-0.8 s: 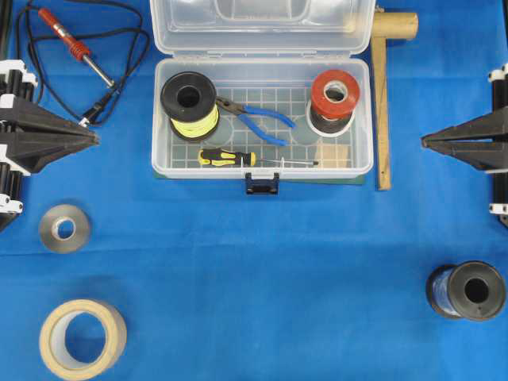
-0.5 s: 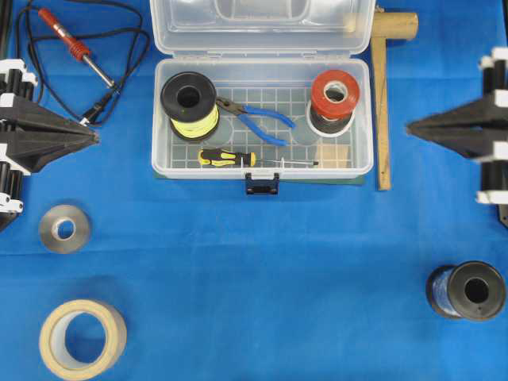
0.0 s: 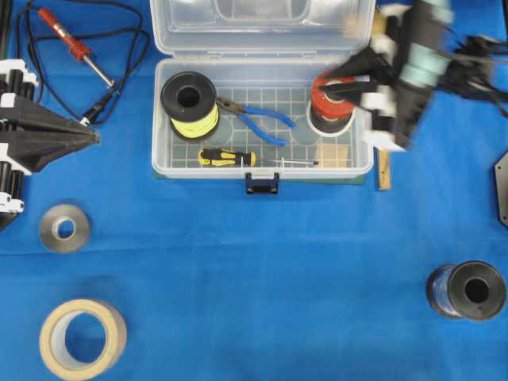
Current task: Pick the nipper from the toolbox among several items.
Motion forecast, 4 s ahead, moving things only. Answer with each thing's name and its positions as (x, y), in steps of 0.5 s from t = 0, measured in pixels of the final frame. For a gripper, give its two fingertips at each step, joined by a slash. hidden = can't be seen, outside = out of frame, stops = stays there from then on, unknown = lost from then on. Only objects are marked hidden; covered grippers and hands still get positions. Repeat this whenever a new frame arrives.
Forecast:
blue-handled nipper pliers: (256, 119) (256, 119) (256, 119) (258, 103) (260, 86) (257, 169) (256, 243) (259, 251) (259, 251)
robot's right gripper: (320, 94)/(325, 73) (269, 112)/(282, 66) (263, 126)/(274, 86) (260, 114)/(263, 103) (272, 77)/(275, 64) (283, 189)/(283, 174) (274, 250)/(275, 238) (273, 261)/(279, 226) (315, 217)/(319, 161)

